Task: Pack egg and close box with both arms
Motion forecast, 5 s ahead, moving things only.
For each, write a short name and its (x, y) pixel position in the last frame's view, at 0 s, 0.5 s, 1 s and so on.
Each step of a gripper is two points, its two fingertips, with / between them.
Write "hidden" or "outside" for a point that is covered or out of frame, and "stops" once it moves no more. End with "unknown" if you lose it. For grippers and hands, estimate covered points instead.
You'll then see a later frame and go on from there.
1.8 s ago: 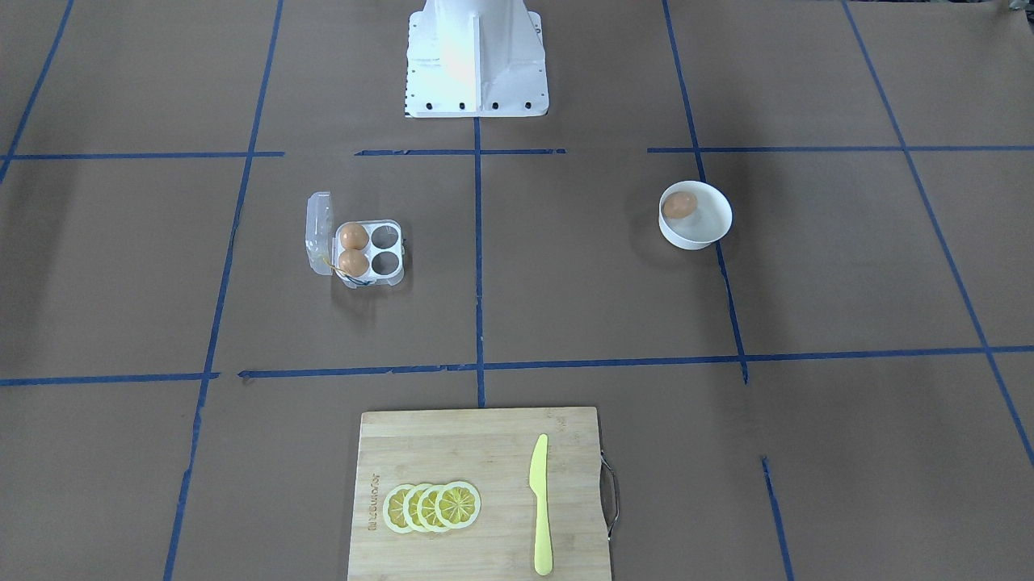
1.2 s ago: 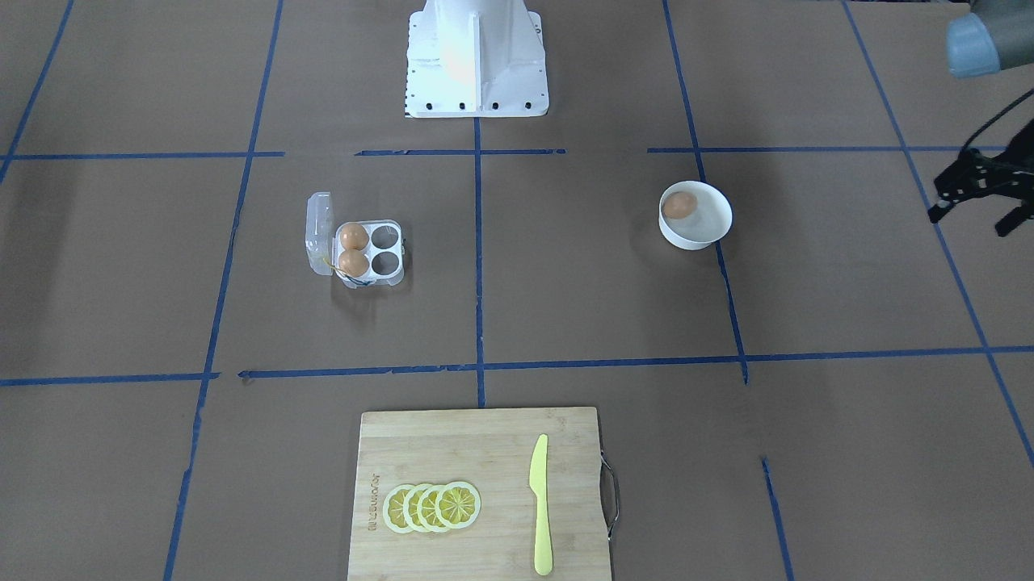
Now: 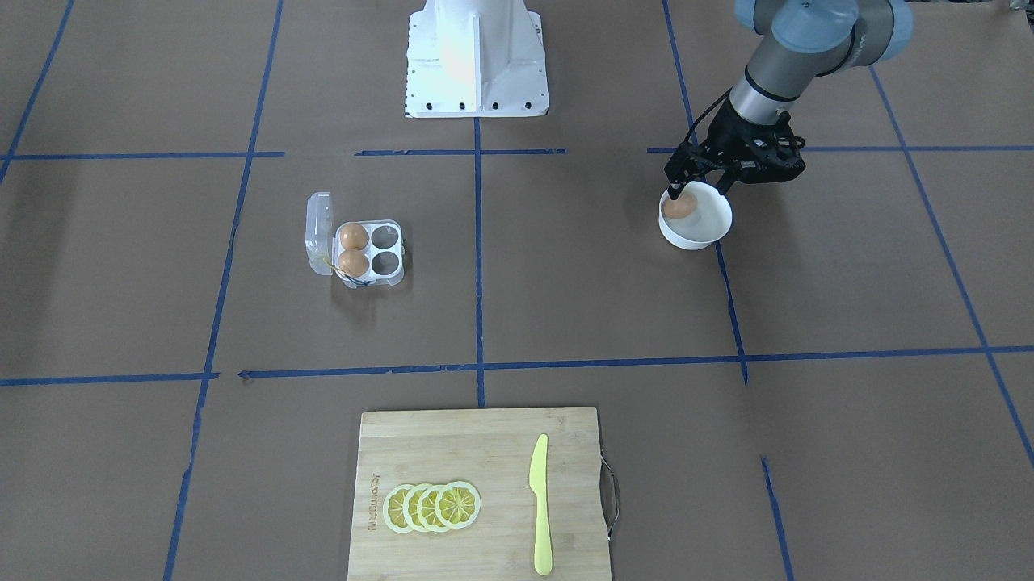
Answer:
brown egg: (680, 205) (681, 205) (682, 205) (682, 207) (681, 207) (680, 205) (685, 201) (691, 195) (691, 191) (584, 199) (478, 207)
robot's left gripper: (718, 193)/(673, 196) (714, 201)/(674, 206) (712, 204)/(674, 209) (702, 209)/(664, 214) (701, 209)/(663, 214) (698, 207)/(661, 211) (695, 205)/(660, 209) (693, 204)/(661, 208) (707, 194)/(673, 199) (588, 207)/(553, 209) (463, 206)/(430, 200)

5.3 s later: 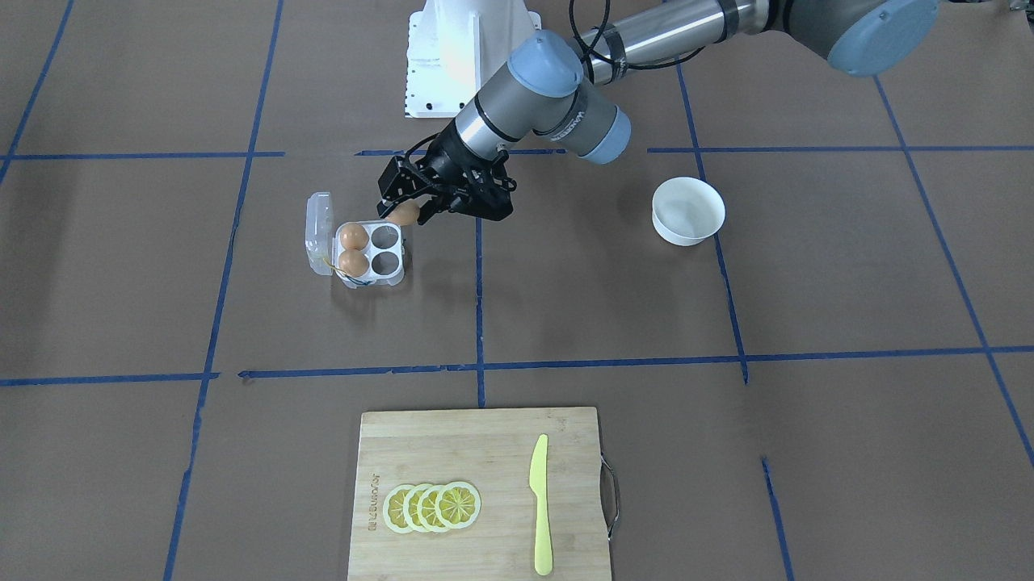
brown egg: (404, 213) (385, 229) stops
robot's left gripper: (416, 220)/(382, 213) (396, 238)/(362, 231) (397, 239)/(353, 230) (430, 238)/(380, 229) (520, 219)/(468, 217) (659, 226)/(601, 226) (790, 244)/(728, 244) (867, 256)/(801, 251) (946, 270)/(880, 261) (1019, 268)/(949, 258) outside/(1005, 254)
robot's right gripper: outside outside outside outside (37, 239)/outside (182, 230)/(165, 232) (267, 221)/(267, 221) (370, 217)/(370, 217) (381, 221)/(360, 223) (246, 250)/(172, 252) (12, 237)/outside

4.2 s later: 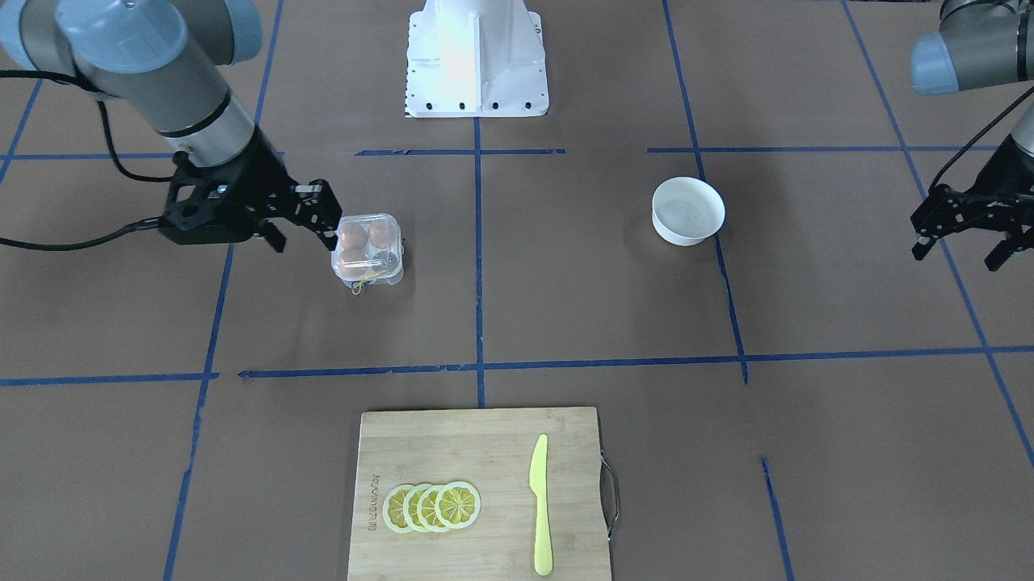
robot's left gripper: (987, 269)/(919, 258) outside/(977, 258) outside/(1030, 250) outside outside outside stops
robot's right gripper: (329, 238)/(283, 240) (131, 250)/(48, 254) outside outside outside outside outside outside stops

